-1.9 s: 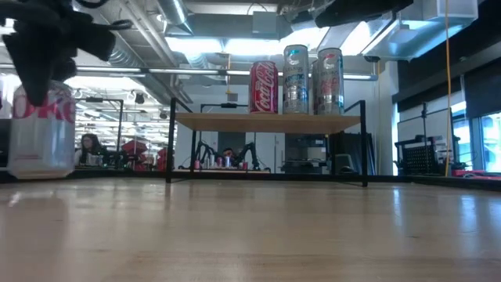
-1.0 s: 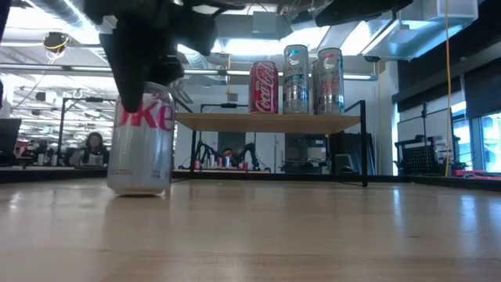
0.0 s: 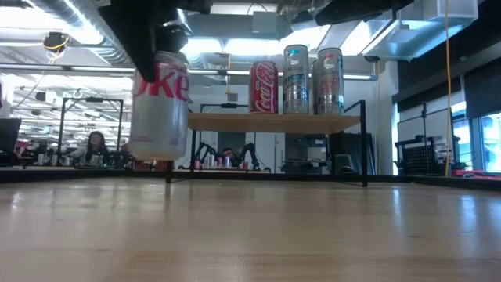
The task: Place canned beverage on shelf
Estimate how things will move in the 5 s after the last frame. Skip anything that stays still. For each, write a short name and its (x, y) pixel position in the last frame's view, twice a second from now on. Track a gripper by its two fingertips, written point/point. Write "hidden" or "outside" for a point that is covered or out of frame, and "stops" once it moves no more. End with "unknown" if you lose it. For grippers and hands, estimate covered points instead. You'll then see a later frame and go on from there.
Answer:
silver Diet Coke can: (159, 106) (172, 129) (180, 141) (188, 140) (216, 66) (222, 60) (228, 67) (228, 84) (229, 91) (231, 93) (233, 94)
robot's left gripper: (170, 90)/(152, 80) (178, 116)/(161, 112) (191, 119)/(180, 114) (198, 118)/(189, 113) (226, 50)/(219, 42) (225, 45)/(222, 36) (225, 58)/(225, 52) (225, 78)/(226, 74) (229, 85)/(229, 80) (232, 84)/(233, 79) (234, 63)/(236, 61)
robot's right gripper: (317, 19)/(317, 20) (317, 19)/(317, 20) (317, 19)/(317, 20) (317, 19)/(317, 20) (318, 19)/(317, 19) (321, 22)/(321, 22) (316, 34)/(316, 34) (314, 58)/(314, 58) stops

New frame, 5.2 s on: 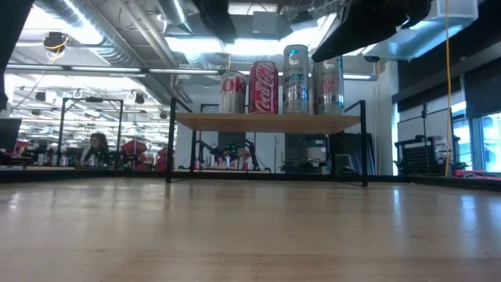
robot's left gripper: (235, 46)/(238, 40) (239, 33)/(236, 22) (219, 52)/(209, 36) outside outside outside outside outside outside outside outside
robot's right gripper: (314, 58)/(314, 58) (313, 57)/(313, 57) (332, 28)/(331, 28) outside outside outside outside outside outside outside outside

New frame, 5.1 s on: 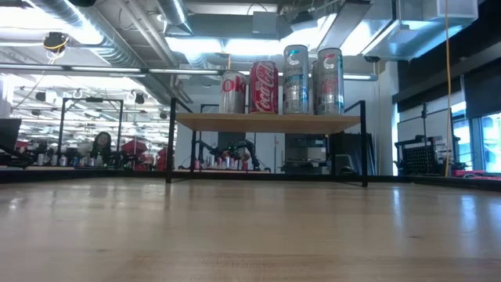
silver Diet Coke can: hidden hidden hidden (330, 120) (332, 130) (333, 137) (332, 132) (328, 121) (324, 109) (307, 98) (269, 88)
robot's left gripper: outside outside (169, 38)/outside (186, 119)/(129, 75) (233, 122)/(219, 99) (257, 107)/(261, 82) (287, 77)/(294, 43) (323, 98)/(337, 75) (349, 105)/(362, 82) (298, 33)/(309, 10) (230, 26)/(240, 15)
robot's right gripper: outside outside outside/(392, 24) (360, 73)/(337, 93) (363, 108)/(327, 119) (400, 61)/(356, 78) (442, 37)/(402, 50) (407, 25)/(378, 39) outside outside outside

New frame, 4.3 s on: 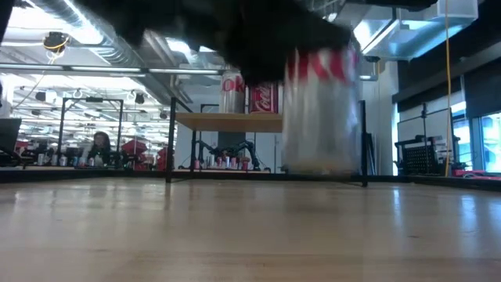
silver Diet Coke can: (322, 102) (284, 92) (246, 82) (227, 81) (230, 87) stops
robot's left gripper: (335, 75)/(346, 50) (243, 16)/(253, 4) (229, 56)/(239, 48) (233, 68)/(242, 60) (232, 75)/(243, 67) (232, 73)/(244, 64) (225, 50)/(237, 39) (185, 53)/(187, 44) (152, 68)/(151, 68) (150, 88)/(150, 88) (143, 87)/(143, 87)
robot's right gripper: outside outside outside outside outside outside outside outside/(364, 9) (353, 83)/(352, 83) (379, 86)/(377, 88) (389, 81)/(388, 83)

